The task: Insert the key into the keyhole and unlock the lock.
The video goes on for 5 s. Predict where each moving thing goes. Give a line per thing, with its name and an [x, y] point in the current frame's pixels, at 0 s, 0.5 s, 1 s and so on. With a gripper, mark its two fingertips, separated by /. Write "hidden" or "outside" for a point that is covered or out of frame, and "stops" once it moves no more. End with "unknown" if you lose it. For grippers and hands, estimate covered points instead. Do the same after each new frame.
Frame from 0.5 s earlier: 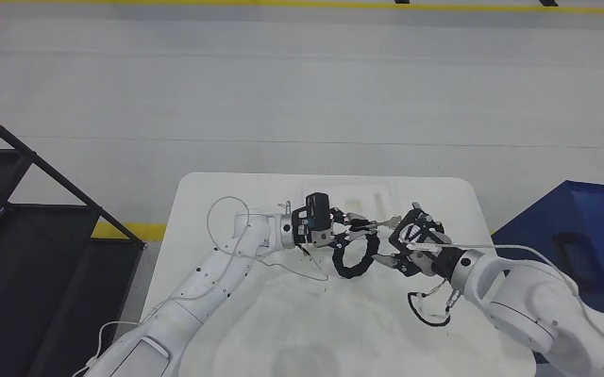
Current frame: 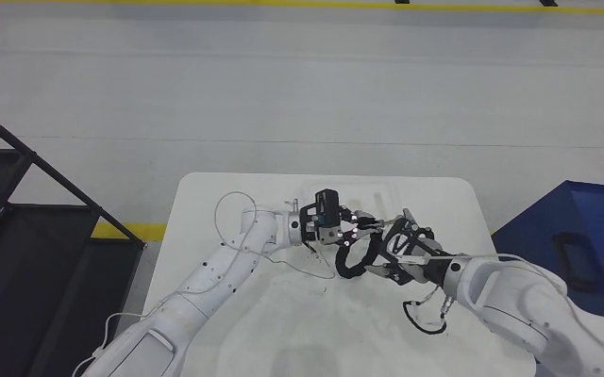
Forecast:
black chain lock: [360, 249] [357, 249] [355, 250] [354, 252] [353, 253] [352, 253] [353, 254] [348, 264] [344, 278] stops
silver key: [395, 221] [393, 223] [390, 225] [389, 229] [389, 231] [390, 229] [390, 232] [381, 265] [372, 288] stops
robot's left gripper: [378, 222]/[378, 224] [378, 222]/[378, 224] [371, 224]/[371, 226] [368, 227]/[368, 229] [370, 230]/[369, 232] [371, 230]/[371, 232] [370, 229]/[370, 231] [363, 262]/[362, 264] [358, 270]/[356, 299] [333, 207]/[329, 264] [301, 151]/[301, 211]
robot's right gripper: [365, 272]/[399, 216] [367, 262]/[403, 208] [370, 253]/[409, 200] [386, 262]/[398, 194] [384, 242]/[388, 211] [389, 232]/[389, 231] [391, 225]/[391, 224] [381, 249]/[403, 207] [370, 250]/[401, 197] [365, 241]/[387, 188] [379, 219]/[388, 165]

